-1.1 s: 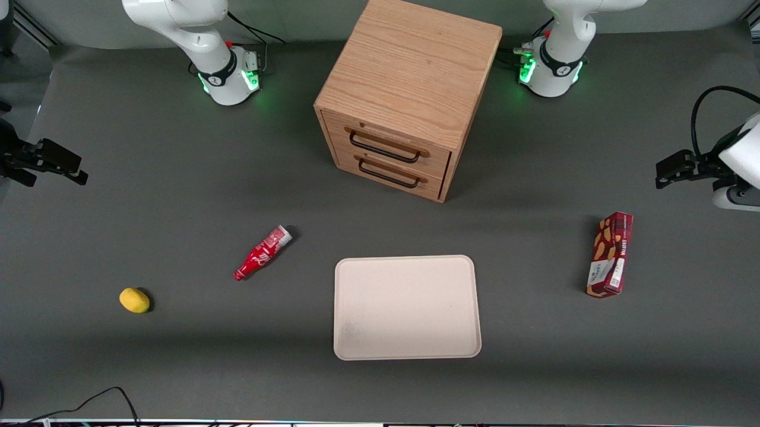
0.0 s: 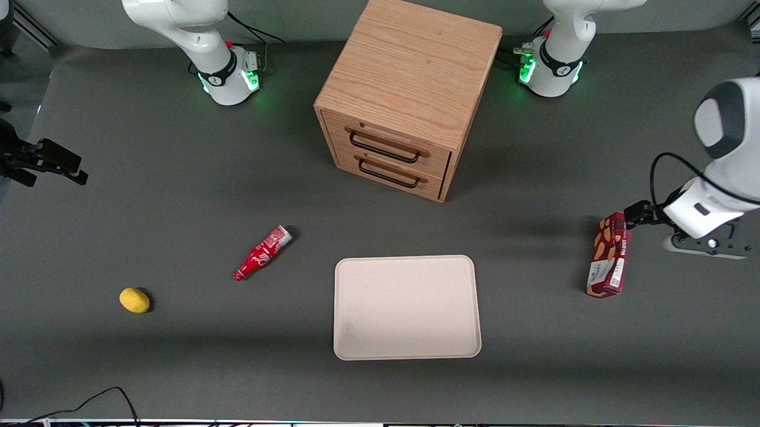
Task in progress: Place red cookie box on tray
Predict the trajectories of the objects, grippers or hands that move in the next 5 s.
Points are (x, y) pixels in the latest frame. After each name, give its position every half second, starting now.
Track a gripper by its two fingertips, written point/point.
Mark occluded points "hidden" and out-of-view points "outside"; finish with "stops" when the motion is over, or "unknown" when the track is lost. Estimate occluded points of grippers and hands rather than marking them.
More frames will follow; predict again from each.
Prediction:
red cookie box: (609, 255) (609, 255) (609, 255) (609, 255) (609, 255) (623, 245) (649, 227) (648, 211) (577, 220) (488, 267) (470, 288)
gripper: (629, 225)/(673, 230) (612, 242)/(651, 252) (599, 257)/(634, 268) (596, 259)/(628, 269) (604, 264)/(615, 267) (607, 265)/(610, 266) (623, 258)/(626, 259) (676, 217)/(680, 218) (570, 233)/(575, 234) (477, 287)/(481, 287) (459, 312)/(462, 312)

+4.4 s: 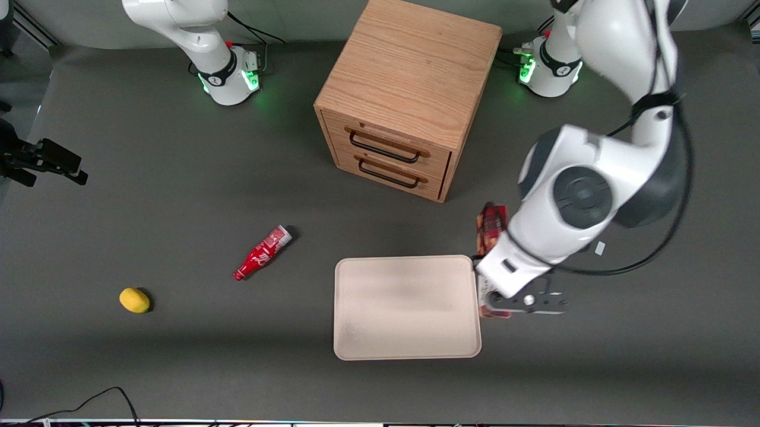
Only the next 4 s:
red cookie box: (493, 261) (475, 283) (457, 304) (455, 310) stops
gripper: (492, 278)/(496, 278) (461, 306)/(465, 306) (457, 318)/(460, 318) (455, 322)/(461, 323) (442, 322)/(475, 324) (446, 318)/(482, 319) (504, 277)/(549, 278) (627, 232)/(678, 235) (664, 192)/(715, 193)

